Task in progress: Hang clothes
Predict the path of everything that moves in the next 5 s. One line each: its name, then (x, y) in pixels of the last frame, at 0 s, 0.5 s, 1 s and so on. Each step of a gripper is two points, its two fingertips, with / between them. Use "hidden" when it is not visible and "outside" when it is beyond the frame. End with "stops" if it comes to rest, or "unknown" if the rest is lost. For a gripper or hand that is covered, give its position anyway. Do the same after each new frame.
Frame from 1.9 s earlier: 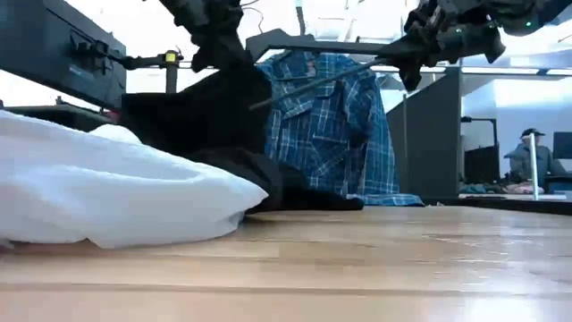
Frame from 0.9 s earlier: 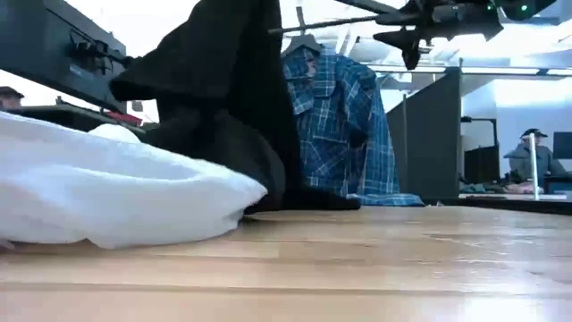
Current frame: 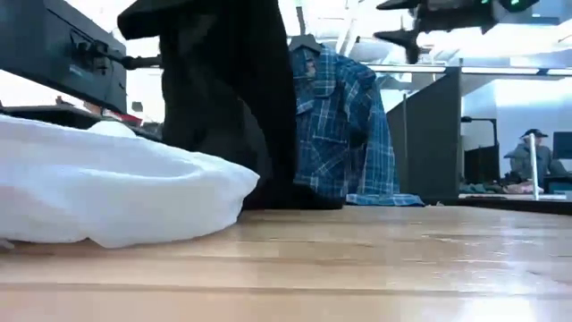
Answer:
black T-shirt: (228, 94) (241, 98) (249, 100) (248, 100) (240, 103) (235, 108) (232, 112) (238, 112) (245, 113) (255, 113) (279, 108)
grey plastic hanger: hidden hidden hidden (268, 13) (259, 23) (256, 31) (253, 38) (254, 38) (256, 39) (262, 38) (283, 26)
robot's left gripper: outside outside outside outside outside outside (231, 29)/(233, 26) (240, 27)/(241, 24) (234, 36)/(236, 34) (255, 36)/(256, 34) (264, 16)/(265, 13)
robot's right gripper: (371, 19)/(369, 42) (307, 17)/(302, 43) (294, 16)/(290, 44) (285, 58)/(286, 69) (326, 90)/(326, 90) (354, 87)/(354, 87) (354, 87)/(354, 87) (355, 88)/(355, 88) (349, 51)/(349, 51) (328, 9)/(328, 10) outside

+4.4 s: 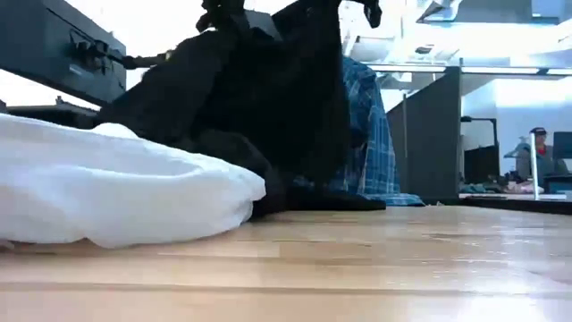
black T-shirt: (250, 115) (274, 109) (291, 106) (305, 103) (318, 100) (329, 96) stops
grey plastic hanger: (257, 40) (279, 28) (293, 19) (302, 13) (311, 7) (314, 7) (310, 14) stops
robot's left gripper: (249, 41)/(251, 40) (263, 20)/(265, 17) outside outside (255, 14)/(258, 0) outside outside outside outside outside outside
robot's right gripper: (330, 4)/(330, 4) outside outside/(364, 5) outside (379, 1)/(378, 3) (378, 5)/(378, 7) (370, 5)/(369, 7) (369, 5)/(368, 7) (367, 5)/(367, 7) (368, 5)/(367, 7) outside

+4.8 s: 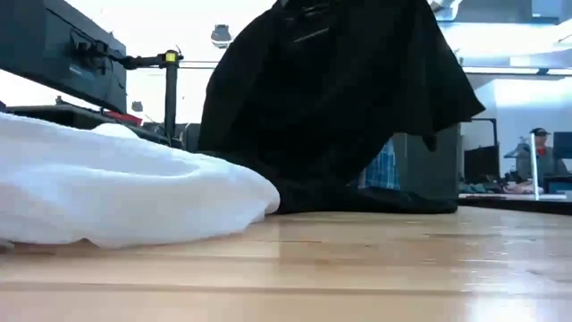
robot's left gripper: outside outside (243, 30)/(247, 24) (232, 43)/(237, 42) (248, 57)/(254, 55) (249, 66)/(249, 66) (216, 26)/(216, 26) (225, 23)/(225, 23) (239, 11)/(242, 9) (249, 18)/(253, 18) (240, 10)/(247, 9)

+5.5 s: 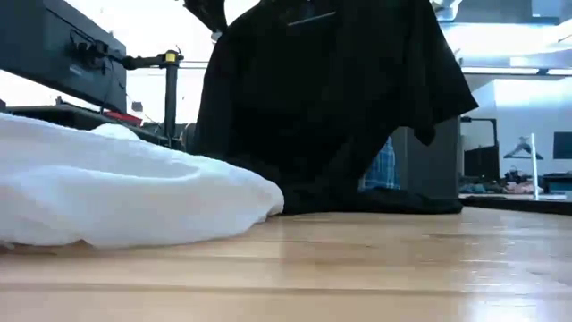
black T-shirt: (320, 96) (319, 96) (319, 96) (316, 105) (312, 119) (310, 126) (311, 127) (310, 127) (310, 127) (309, 127) (323, 131)
grey plastic hanger: (309, 4) (309, 4) (309, 4) (307, 15) (304, 34) (303, 44) (303, 48) (302, 50) (302, 50) (301, 52) (312, 53)
blue plaid shirt: (315, 128) (315, 128) (315, 128) (315, 128) (315, 128) (315, 128) (315, 128) (315, 128) (315, 128) (315, 128) (327, 130)
robot's left gripper: (217, 31)/(226, 33) (228, 43)/(239, 44) (203, 28)/(203, 28) (196, 31)/(200, 31) (199, 30)/(203, 31) (199, 30)/(203, 31) (200, 29)/(205, 30) (212, 41)/(217, 40) (236, 78)/(241, 75) (235, 78)/(239, 76) (231, 81)/(235, 78)
robot's right gripper: outside outside outside (363, 6)/(363, 7) (341, 35)/(342, 36) (332, 54)/(333, 55) (340, 52)/(345, 57) (368, 15)/(376, 25) (320, 103)/(328, 116) (312, 159)/(322, 168) (354, 129)/(365, 129)

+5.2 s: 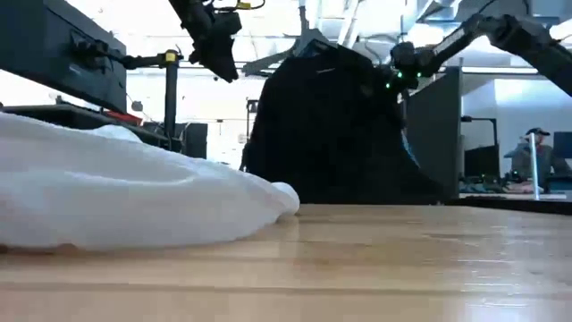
black T-shirt: (328, 132) (307, 130) (277, 128) (306, 128) (302, 128) (298, 128) (298, 128) (307, 128) (304, 128) stops
grey plastic hanger: (316, 53) (303, 54) (288, 54) (301, 52) stops
white shirt: (120, 186) (120, 186) (120, 186) (120, 186) (120, 186) (120, 186) (120, 186) (121, 186) (153, 190) (192, 195) (192, 195)
blue plaid shirt: (333, 131) (308, 131) hidden (308, 131) (305, 131) (301, 131) (301, 131) (309, 131) hidden hidden hidden
robot's left gripper: (232, 80)/(236, 78) (230, 81)/(234, 79) (220, 83)/(227, 79) (183, 77)/(192, 71) (133, 129)/(136, 123) (128, 171)/(123, 166) (129, 178)/(126, 172) (99, 166)/(94, 161) (118, 118)/(119, 106) (149, 90)/(152, 74) (171, 76)/(174, 59)
robot's right gripper: (360, 107)/(371, 106) (341, 122)/(350, 129) (333, 38)/(337, 50) outside/(362, 1) outside outside (307, 16)/(313, 46) (215, 185)/(235, 201) (340, 228)/(347, 224) (431, 116)/(436, 127) (289, 110)/(305, 126)

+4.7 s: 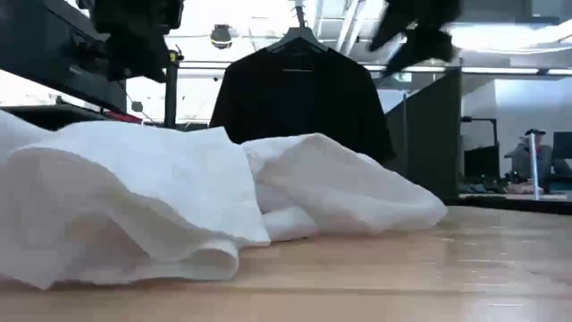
white shirt: (192, 195) (193, 195) (256, 190) (355, 182) (362, 181) stops
robot's left gripper: (170, 77)/(172, 59) (169, 75)/(173, 57) (162, 75)/(165, 56) (164, 78)/(168, 60) (195, 66)/(201, 49) (219, 83)/(226, 68) (218, 89)/(226, 73) (235, 76)/(241, 59) (254, 125)/(264, 115) (282, 168)/(292, 158) (242, 117)/(242, 116)
robot's right gripper: (356, 66)/(368, 87) (251, 148)/(271, 166) (307, 228)/(324, 232) (417, 166)/(425, 172) (338, 120)/(353, 132) (311, 161)/(325, 173) (304, 181)/(316, 195) (291, 123)/(291, 123) (295, 97)/(295, 97) (297, 100)/(297, 100) (320, 124)/(320, 124)

